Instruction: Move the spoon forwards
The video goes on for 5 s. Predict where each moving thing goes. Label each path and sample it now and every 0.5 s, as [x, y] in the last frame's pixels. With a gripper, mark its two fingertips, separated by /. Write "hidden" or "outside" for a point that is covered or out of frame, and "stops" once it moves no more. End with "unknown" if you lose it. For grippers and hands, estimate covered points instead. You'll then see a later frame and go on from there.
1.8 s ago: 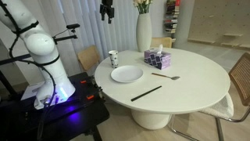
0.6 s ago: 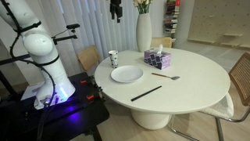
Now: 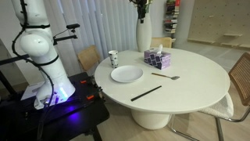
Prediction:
gripper: [142, 23]/[139, 19] [150, 25]/[150, 20] [155, 32]/[157, 27] [153, 44]/[157, 39] [153, 53]/[158, 48] [154, 57]/[159, 52] [154, 65]/[159, 60] [158, 70]/[162, 64] [159, 71]/[162, 65] [159, 74]/[162, 68] [159, 75]/[162, 69]

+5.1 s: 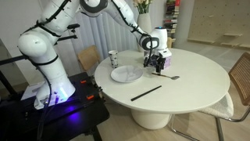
metal spoon with wooden handle: [166, 76] [166, 76] [166, 76] [167, 75] [167, 73] [170, 66] [169, 54] [167, 51] [159, 55] [152, 61] [142, 67]
gripper: [159, 75]/[162, 69] [159, 78]/[161, 72] [159, 77]/[161, 73] [161, 75]/[161, 74] [161, 75]/[161, 74] [164, 68]/[164, 67] [163, 55]/[163, 54] [162, 53]/[162, 52] [153, 56]/[152, 56] [147, 63]/[146, 63] [138, 69]/[137, 68]

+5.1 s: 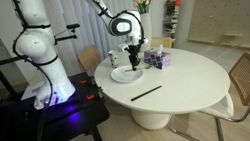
metal spoon with wooden handle: [139, 69] [134, 73] [137, 75] [141, 81] [141, 86] [140, 86] [140, 87] [140, 87] [139, 89] stops
gripper: [135, 70]/[135, 70] [126, 76]/[126, 75] [133, 76]/[132, 76] [138, 85]/[137, 84] [137, 90]/[136, 90] [137, 90]/[136, 89] [136, 89]/[135, 88] [136, 90]/[135, 89] [135, 91]/[134, 90] [138, 92]/[132, 87] [139, 86]/[132, 80]

